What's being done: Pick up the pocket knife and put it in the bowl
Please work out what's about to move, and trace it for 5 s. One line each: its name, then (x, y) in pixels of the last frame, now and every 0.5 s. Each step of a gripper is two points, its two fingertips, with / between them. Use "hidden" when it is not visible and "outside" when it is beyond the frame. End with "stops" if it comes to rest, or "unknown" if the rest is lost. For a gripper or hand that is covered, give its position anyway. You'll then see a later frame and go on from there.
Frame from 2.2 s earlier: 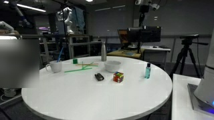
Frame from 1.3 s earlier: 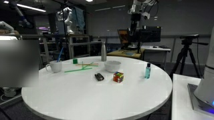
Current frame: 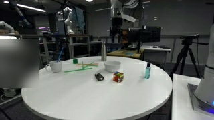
gripper: (119, 43)/(113, 44) (119, 43)/(113, 44) (115, 47)/(108, 49) (111, 57)/(103, 59) (107, 64)/(97, 66) (103, 66)/(93, 68) (104, 68)/(94, 70) (104, 71)/(94, 74) (105, 72)/(96, 74) (107, 74)/(98, 77) (107, 76)/(98, 79)

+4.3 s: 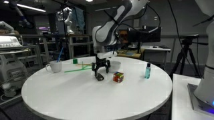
black pocket knife: (99, 77) (100, 77) (100, 77) (100, 77) (98, 77) (97, 73) (98, 68) (102, 63) (106, 61) (110, 60) (112, 61)
gripper: (107, 73)/(97, 76) (107, 75)/(98, 78) (106, 78)/(98, 80) (102, 78)/(98, 80) (101, 78)/(96, 79) (99, 75)/(95, 76) (100, 70)/(95, 71) (105, 65)/(100, 66) (109, 63)/(104, 64) (113, 62)/(108, 63) (115, 62)/(110, 63)

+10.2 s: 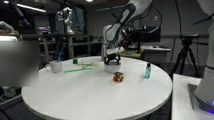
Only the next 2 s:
gripper: (117, 65)/(109, 68) (117, 63)/(108, 65) (116, 56)/(107, 58) (115, 50)/(106, 51) (115, 45)/(105, 46)

